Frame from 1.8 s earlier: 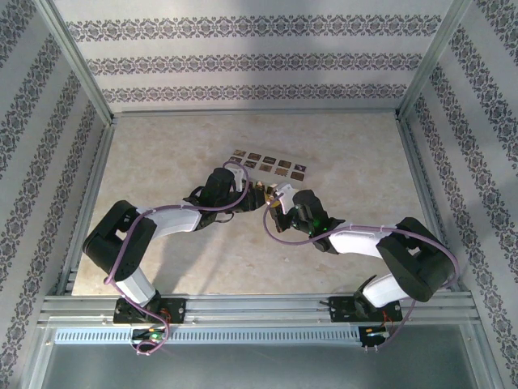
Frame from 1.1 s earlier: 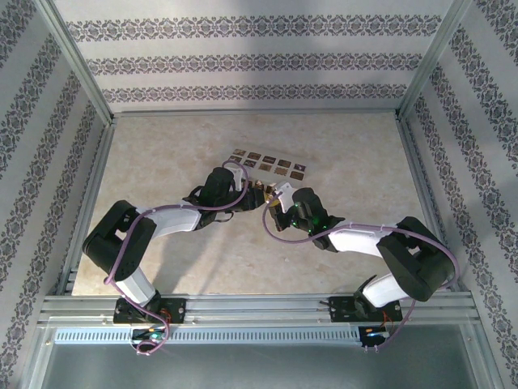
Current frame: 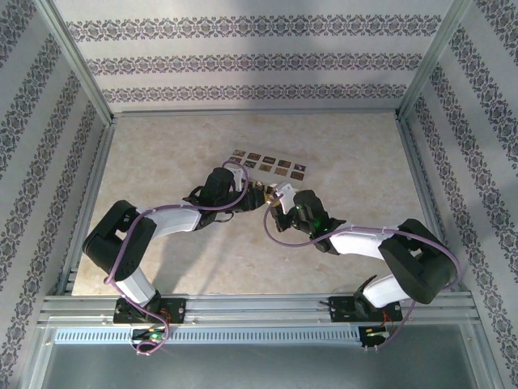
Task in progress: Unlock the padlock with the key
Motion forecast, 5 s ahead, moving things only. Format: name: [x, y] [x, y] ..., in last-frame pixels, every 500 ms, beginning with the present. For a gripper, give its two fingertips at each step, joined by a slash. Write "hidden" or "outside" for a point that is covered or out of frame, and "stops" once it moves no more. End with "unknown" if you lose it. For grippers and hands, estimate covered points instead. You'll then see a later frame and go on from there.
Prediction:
robot's left gripper: [262, 199]/[266, 198] [262, 199]/[266, 198] [261, 198]/[265, 197] [260, 197]/[264, 196] [260, 201]/[264, 200] [260, 207]/[264, 205] [259, 208]/[267, 206] [244, 203]/[254, 200] [220, 198]/[233, 194] [231, 203]/[239, 196] [242, 201]/[246, 195]
robot's right gripper: [271, 205]/[272, 205] [271, 205]/[272, 205] [267, 202]/[268, 202] [265, 200]/[265, 200] [265, 204]/[266, 204] [265, 211]/[265, 211] [265, 210]/[265, 210] [265, 210]/[265, 209] [263, 209]/[263, 209] stops

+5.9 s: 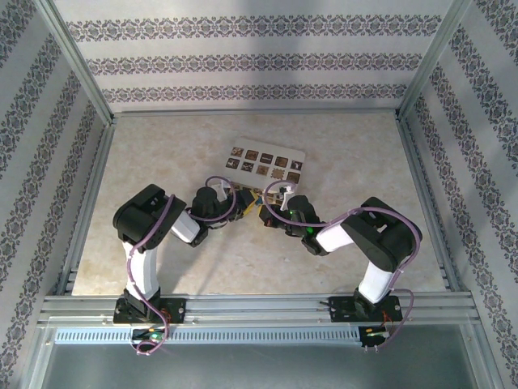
robot's right gripper: [259, 209]/[259, 209] [258, 208]/[258, 208] [256, 207]/[260, 208] [271, 203]/[279, 204] [286, 196]/[306, 187] [280, 207]/[303, 183] [275, 220]/[291, 191] [278, 232]/[286, 207] [272, 230]/[277, 211] [269, 218]/[272, 206] [267, 215]/[269, 208]

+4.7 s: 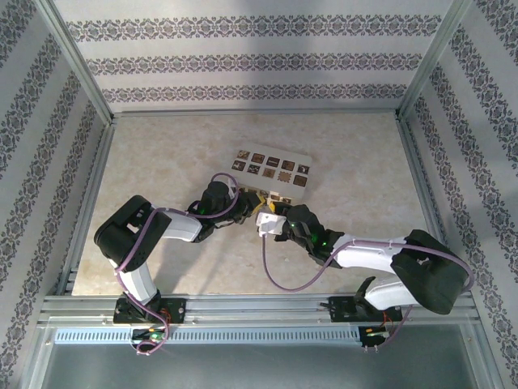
robot's right gripper: [267, 216]/[271, 206] [266, 215]/[268, 208] [266, 214]/[267, 208] [263, 210]/[264, 207] [263, 207]/[263, 207] [263, 207]/[264, 207] [263, 206]/[263, 206] [263, 209]/[263, 209] stops

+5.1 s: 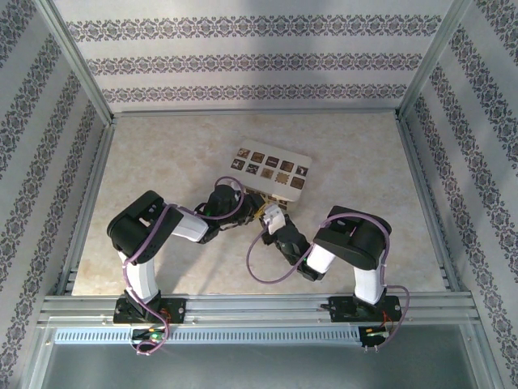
white box with picture tiles: [268, 176] [267, 178] [267, 179] [267, 179] [267, 179] [264, 178] [260, 178] stops
robot's left gripper: [263, 206]/[266, 202] [247, 205]/[252, 197] [208, 197]/[216, 188] [177, 184]/[193, 174] [197, 160]/[213, 154] [222, 168]/[235, 163] [222, 182]/[233, 177] [218, 194]/[229, 188] stops
robot's right gripper: [263, 213]/[263, 213] [262, 216]/[263, 216] [261, 218]/[261, 218] [259, 222]/[265, 217] [261, 221]/[274, 211] [266, 220]/[283, 219] [271, 208]/[288, 209] [271, 200]/[286, 198] [262, 215]/[274, 212] [258, 210]/[267, 209] [259, 209]/[265, 208]

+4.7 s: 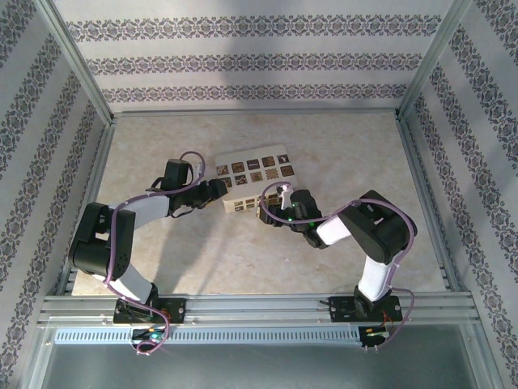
small blue padlock: [261, 209] [262, 209] [263, 209] [264, 209] hidden hidden hidden [278, 210] hidden hidden hidden
small silver key: [258, 215] [260, 215] [261, 215] [262, 215] hidden hidden hidden [278, 218] hidden hidden hidden
robot's left gripper: [217, 198]/[227, 192] [217, 198]/[227, 191] [215, 200]/[225, 194] [218, 206]/[229, 200] [219, 209]/[231, 203] stops
robot's right gripper: [259, 210]/[266, 209] [260, 209]/[264, 208] [263, 207]/[264, 207] [270, 208]/[270, 208] [279, 210]/[279, 210] [277, 210]/[285, 211] [282, 214]/[301, 214] [275, 211]/[293, 213] [265, 205]/[286, 209] [258, 207]/[278, 209] [254, 206]/[275, 207]

